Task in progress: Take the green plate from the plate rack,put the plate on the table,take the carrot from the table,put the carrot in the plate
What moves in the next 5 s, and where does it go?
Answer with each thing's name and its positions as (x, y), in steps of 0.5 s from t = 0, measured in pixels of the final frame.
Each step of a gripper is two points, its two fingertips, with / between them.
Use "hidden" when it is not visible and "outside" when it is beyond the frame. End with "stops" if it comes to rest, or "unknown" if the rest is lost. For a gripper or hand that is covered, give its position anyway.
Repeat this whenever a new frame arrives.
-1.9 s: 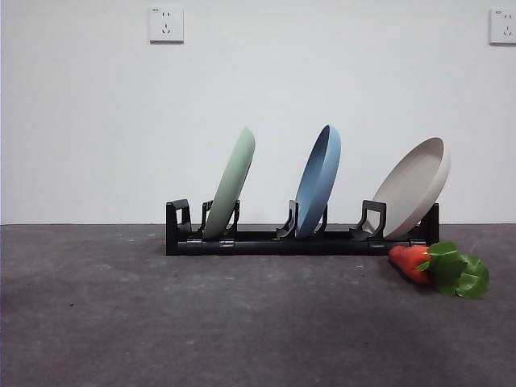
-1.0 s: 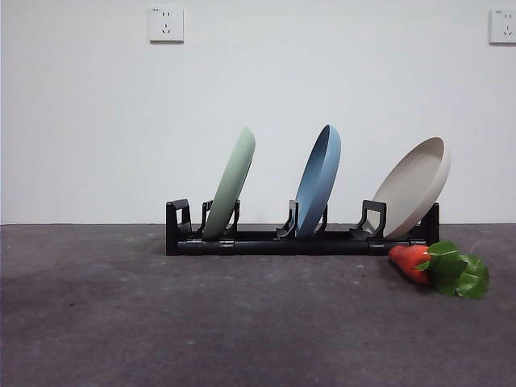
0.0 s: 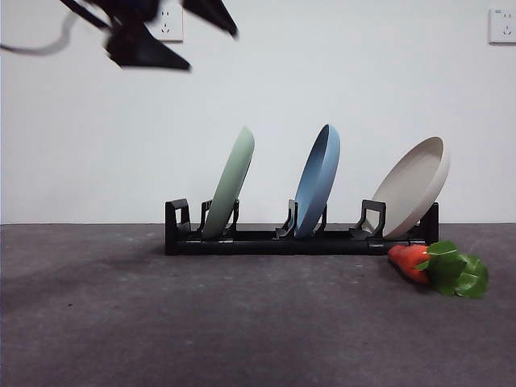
green plate: (229, 184) (229, 184) (229, 183) (231, 162) (229, 103) (230, 142) (272, 255) (285, 279) stops
carrot with green leaves: (439, 268) (439, 268) (439, 268) (439, 268) (439, 268) (439, 268) (439, 268) (439, 268) (439, 268) (442, 268) (443, 242)
left gripper: (190, 68)/(237, 35) (221, 154)/(260, 145) (244, 162)/(250, 159) (245, 137)/(250, 134) (243, 72)/(249, 69) (255, 129)/(264, 123) (302, 269)/(308, 259) (324, 310)/(329, 293) outside outside outside
right gripper: outside outside outside outside outside outside outside (472, 75)/(510, 79) (424, 175)/(484, 182) (403, 253)/(466, 252) (409, 253)/(452, 239)

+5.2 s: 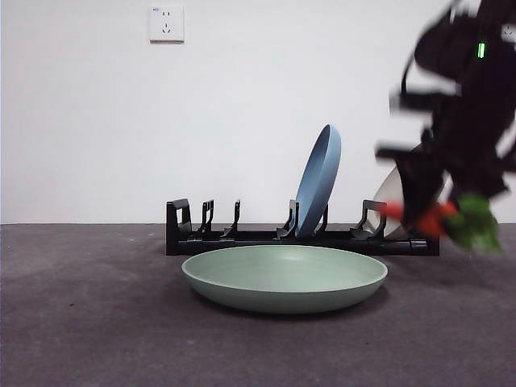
carrot with green leaves: (442, 222) (302, 225) (301, 269) stops
right gripper: (408, 231)/(443, 215) (266, 234)/(307, 217) (266, 263)/(318, 249) (261, 168)/(342, 182) outside outside outside outside outside outside outside

